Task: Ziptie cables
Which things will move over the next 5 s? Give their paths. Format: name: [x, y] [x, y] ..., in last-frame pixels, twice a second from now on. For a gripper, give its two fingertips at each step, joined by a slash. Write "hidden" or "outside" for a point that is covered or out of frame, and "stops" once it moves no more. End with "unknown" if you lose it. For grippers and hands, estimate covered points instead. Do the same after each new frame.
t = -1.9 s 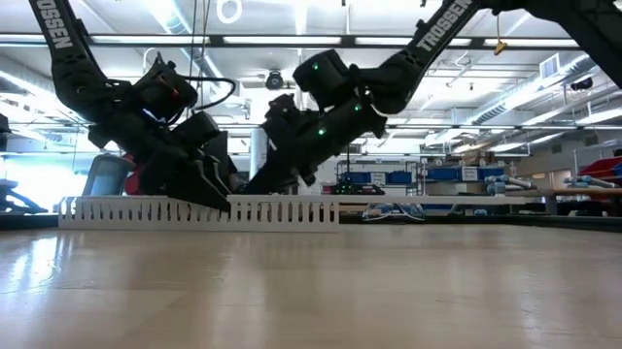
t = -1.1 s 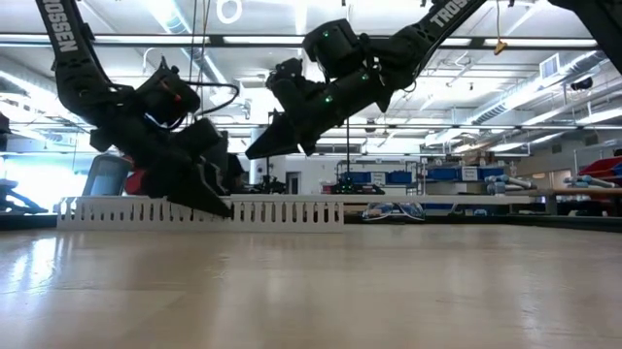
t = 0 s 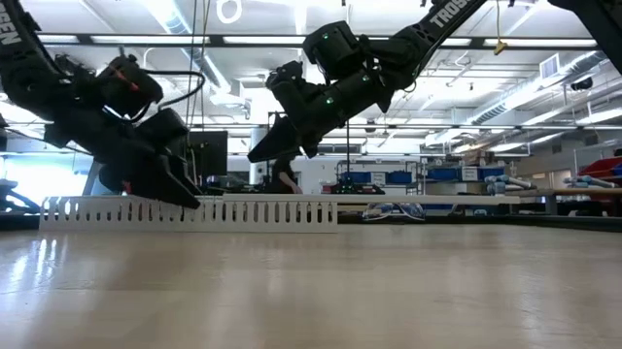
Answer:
white slotted cable duct: [189, 214] [194, 214] [253, 213] [302, 212] [307, 213] [307, 214] [307, 214] [308, 214] [320, 214] [330, 214] [330, 214]
long white duct cover: [371, 199] [374, 199] [427, 198] [466, 198] [458, 198] [459, 198] [460, 199] [460, 199] [468, 200] [474, 200] [474, 200]
robot's left gripper: [208, 204]/[198, 206] [214, 204]/[206, 206] [255, 204]/[250, 205] [311, 204]/[311, 204] [314, 205]/[314, 205] [313, 200]/[313, 199] [285, 191]/[280, 191] [272, 196]/[271, 199] [285, 208]/[284, 213] [298, 207]/[298, 209] [303, 204]/[304, 207]
robot's right gripper: [251, 154]/[251, 154] [252, 156]/[252, 156] [333, 150]/[333, 150] [376, 172]/[376, 172] [313, 181]/[313, 181] [311, 132]/[311, 132] [313, 133]/[313, 133] [314, 135]/[314, 135] [313, 134]/[313, 134] [315, 138]/[315, 138] [318, 144]/[318, 144]

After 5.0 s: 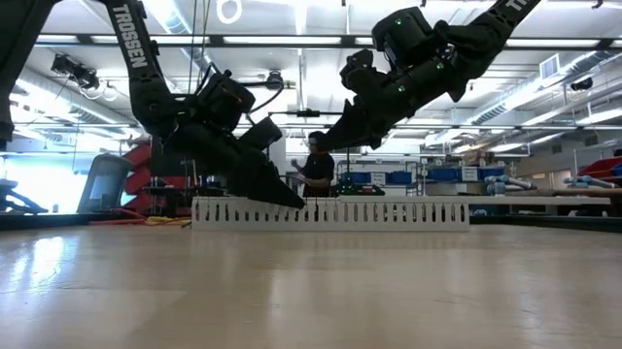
long white duct cover: [474, 200] [474, 200] [474, 200] [462, 200] [451, 200] [442, 200] stops
robot's left gripper: [303, 204]/[304, 207] [312, 202]/[313, 204] [322, 210]/[324, 212] [319, 216]/[321, 217] [319, 216]/[320, 217] [318, 218]/[319, 219] [317, 213]/[318, 215] [296, 193]/[296, 194] [288, 207]/[287, 210] [293, 214]/[293, 216] [293, 215]/[293, 217]
robot's right gripper: [318, 144]/[318, 144] [318, 145]/[318, 145] [322, 151]/[322, 151] [333, 161]/[333, 161] [398, 172]/[398, 172] [345, 195]/[345, 195] [344, 192]/[344, 192] [346, 193]/[346, 193] [345, 192]/[345, 192] [345, 192]/[345, 192] [356, 154]/[356, 154]

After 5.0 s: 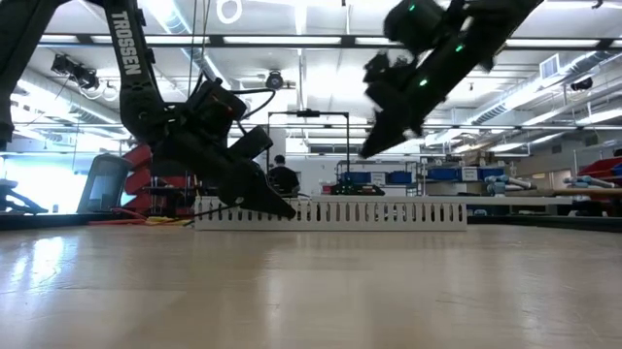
long white duct cover: [441, 200] [441, 200] [424, 200] [413, 200] [411, 200] [410, 200] [408, 200] [383, 200] stops
black zip tie: [245, 204] [245, 204] [242, 202] [239, 201] [220, 204] [216, 206] hidden hidden hidden hidden hidden
robot's left gripper: [293, 215]/[293, 217] [293, 215]/[293, 217] [293, 215]/[293, 217] [293, 207]/[294, 209] [270, 204]/[268, 205] [261, 213]/[260, 218] [262, 220]/[262, 224] [262, 220]/[262, 224] [263, 219]/[263, 222] [271, 210]/[269, 214] [262, 199]/[261, 201]
robot's right gripper: [356, 154]/[356, 154] [379, 189]/[379, 189] [310, 170]/[310, 170] [311, 172]/[311, 172] [313, 175]/[313, 175] [313, 176]/[313, 176] [353, 154]/[353, 154] [376, 186]/[376, 186] [312, 177]/[312, 177] [307, 161]/[307, 161] [309, 164]/[309, 164]

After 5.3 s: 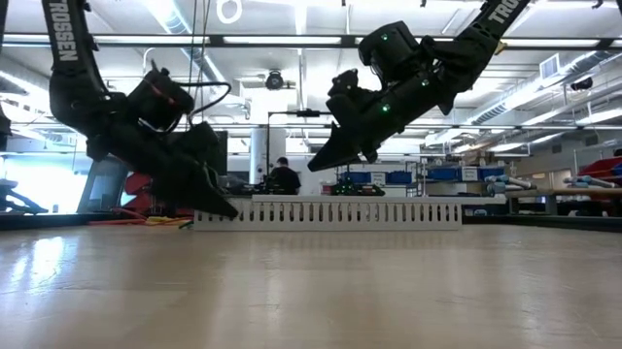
long white duct cover: [379, 200] [367, 199] [356, 199] [350, 199] stops
robot's left gripper: [241, 212]/[238, 214] [238, 218]/[235, 221] [239, 218]/[236, 220] [238, 218]/[236, 221] [239, 217]/[235, 218] [227, 211]/[222, 212] [206, 217]/[202, 220] [208, 223]/[204, 226] stops
robot's right gripper: [310, 164]/[310, 164] [323, 160]/[323, 160] [370, 186]/[370, 186] [301, 156]/[301, 156] [302, 138]/[302, 138] [306, 147]/[306, 147] [308, 149]/[308, 149] [308, 150]/[308, 150] [345, 191]/[345, 191] [317, 196]/[317, 196] [311, 144]/[311, 144]

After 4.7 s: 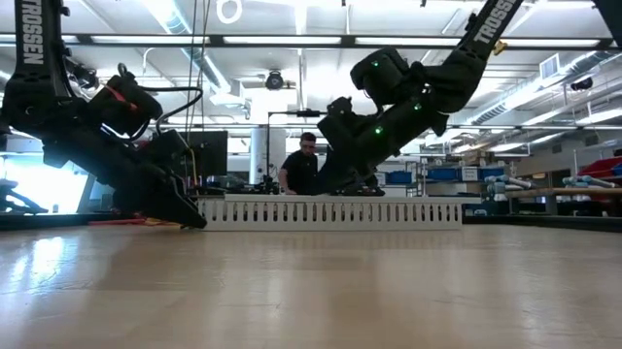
long white duct cover: [353, 199] [348, 199] [344, 199] [340, 199] [318, 198] stops
robot's right gripper: [307, 190]/[307, 190] [344, 170]/[344, 170] [299, 189]/[299, 189] [348, 185]/[348, 185] [293, 175]/[293, 175] [298, 168]/[298, 168] [394, 167]/[394, 167] [461, 206]/[461, 206] [458, 225]/[458, 225] stops

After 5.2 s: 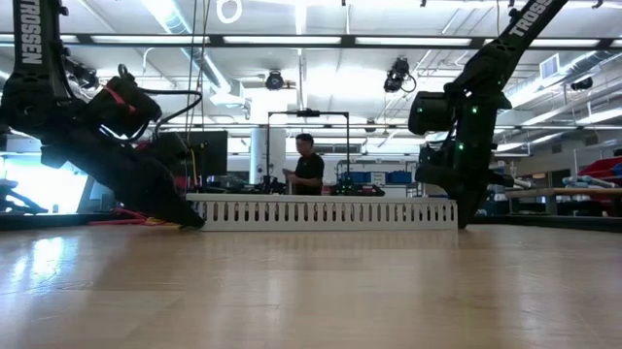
long white duct cover: [317, 199] [315, 198] [314, 198] [314, 198] [317, 199] [317, 199] [318, 199] [324, 199] [328, 199] [331, 199] [333, 199]
robot's left gripper: [202, 230]/[200, 229] [191, 227]/[187, 224] [186, 233]/[179, 230] [196, 220]/[192, 223] [180, 205]/[174, 205] [187, 172]/[186, 169] [160, 206]/[160, 205] [189, 204]/[189, 204] [184, 212]/[184, 212] [206, 209]/[206, 209] [211, 208]/[211, 208]

